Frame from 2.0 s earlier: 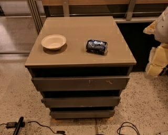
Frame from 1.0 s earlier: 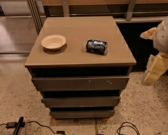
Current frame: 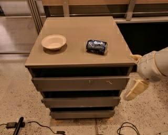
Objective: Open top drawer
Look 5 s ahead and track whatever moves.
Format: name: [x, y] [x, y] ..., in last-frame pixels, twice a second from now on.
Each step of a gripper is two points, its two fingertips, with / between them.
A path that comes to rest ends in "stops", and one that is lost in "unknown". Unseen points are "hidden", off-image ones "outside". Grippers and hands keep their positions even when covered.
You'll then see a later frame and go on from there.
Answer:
robot gripper with yellow fingers: [129, 56]/[126, 99] [119, 64]/[116, 103] [113, 70]/[111, 105] [110, 72]/[107, 106] [106, 73]/[102, 105] [104, 72]/[100, 103] [103, 72]/[99, 102] [105, 72]/[99, 102] [105, 72]/[99, 102] [105, 74]/[98, 99] [103, 78]/[99, 92]

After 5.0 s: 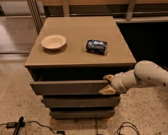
grey top drawer: [80, 81] [80, 84] [80, 85] [80, 85] [80, 85] [80, 85] [80, 85] [80, 85] [80, 86] [80, 89] [80, 89]
robot gripper with yellow fingers: [103, 78]/[99, 92] [102, 84]/[100, 92] [101, 85]/[100, 91] [101, 85]/[100, 91] [101, 84]/[100, 90] [102, 79]/[99, 95] [104, 75]/[99, 100] [101, 81]/[99, 93] [102, 85]/[101, 90] [103, 91]/[102, 97] [103, 91]/[102, 97]

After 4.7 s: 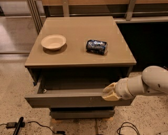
grey top drawer: [80, 89] [80, 89] [80, 89] [80, 89] [80, 90] [80, 90] [80, 92] [79, 95] stops
robot gripper with yellow fingers: [103, 91]/[102, 97] [103, 91]/[102, 97] [104, 90]/[102, 98] [106, 88]/[103, 105] [112, 86]/[107, 121] [111, 89]/[105, 112] [111, 95]/[107, 108] [111, 101]/[109, 108] [111, 101]/[109, 109] [110, 101]/[109, 109] [113, 95]/[111, 117]

